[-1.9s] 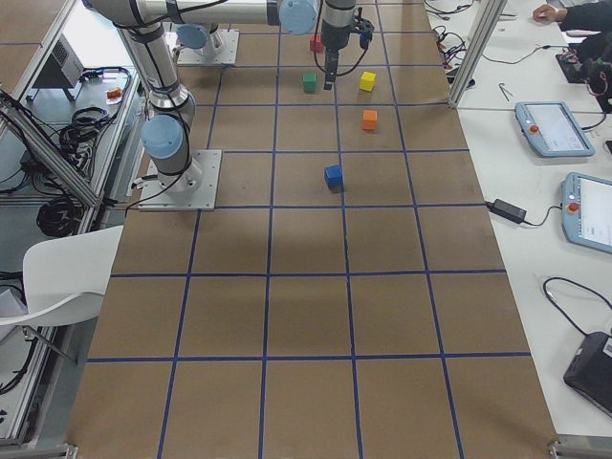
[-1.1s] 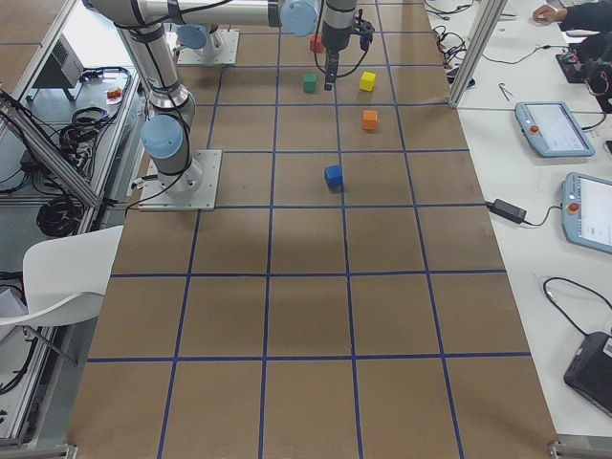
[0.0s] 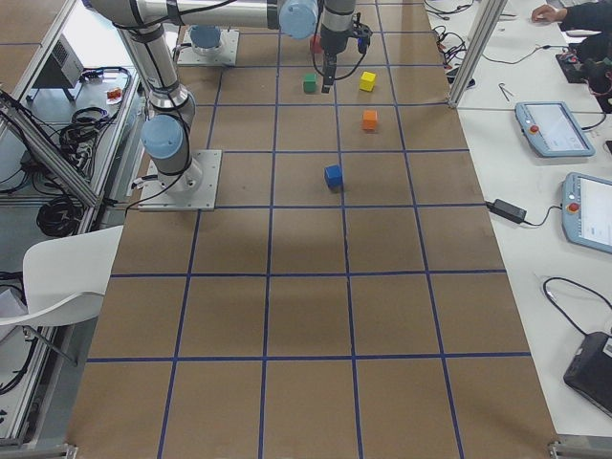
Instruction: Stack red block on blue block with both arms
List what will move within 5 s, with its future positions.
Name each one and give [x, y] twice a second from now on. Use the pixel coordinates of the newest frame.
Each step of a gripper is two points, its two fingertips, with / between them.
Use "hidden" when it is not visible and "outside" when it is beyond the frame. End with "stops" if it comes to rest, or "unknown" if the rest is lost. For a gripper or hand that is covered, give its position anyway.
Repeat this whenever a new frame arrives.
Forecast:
red block: [317, 44] [317, 44] [318, 44] [320, 44] [329, 51] [337, 59] [334, 86] [336, 96] stops
robot's left gripper: [321, 12]/[316, 22] [319, 27]/[313, 37] [319, 35]/[313, 45] [321, 39]/[318, 45] [334, 40]/[333, 47] [338, 57]/[337, 65] [334, 83]/[334, 91] [336, 93]/[336, 101] [342, 86]/[342, 98] [345, 54]/[346, 67] [333, 6]/[331, 18]
robot's right gripper: [326, 74]/[325, 92] [326, 73]/[325, 92] [328, 74]/[327, 93] [329, 72]/[328, 91] [329, 71]/[328, 90] [332, 71]/[332, 90] [337, 71]/[336, 90] [332, 77]/[331, 96] [330, 81]/[329, 99] [334, 81]/[333, 100] [342, 78]/[341, 97]

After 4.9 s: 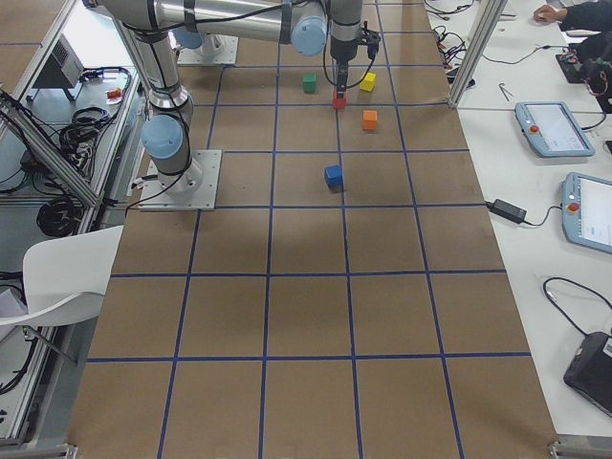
red block: [339, 99] [339, 99] [339, 99] [339, 99] [339, 99] [340, 98] [341, 95] [342, 96] [339, 116] [336, 136] [336, 149]
robot's left gripper: [336, 15]/[334, 28] outside outside outside outside stops
robot's right gripper: [340, 79]/[340, 98] [344, 75]/[344, 92] [339, 77]/[339, 93] [338, 83]/[338, 99] [339, 89]/[339, 105] [337, 89]/[337, 105] [338, 96]/[338, 106] [343, 89]/[342, 99] [342, 100]/[342, 111] [334, 132]/[336, 144] [334, 150]/[339, 161]

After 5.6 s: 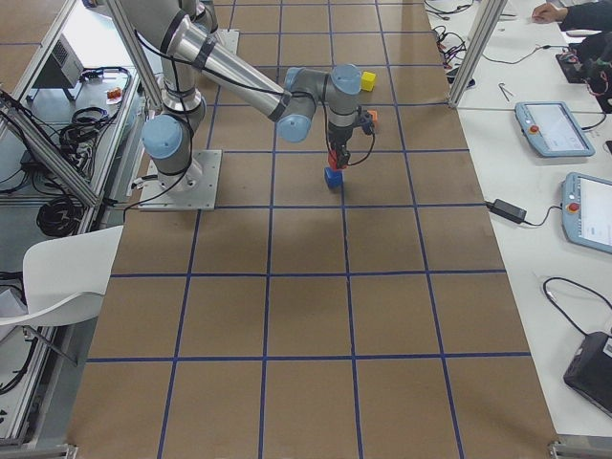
robot's right gripper: [334, 157]/[338, 168] [333, 160]/[338, 171] [333, 161]/[337, 172] [332, 162]/[336, 173] [332, 163]/[336, 174] [332, 163]/[336, 174] [331, 163]/[336, 175] [331, 158]/[337, 176] [332, 148]/[338, 168] [326, 118]/[329, 139] [321, 83]/[323, 102]

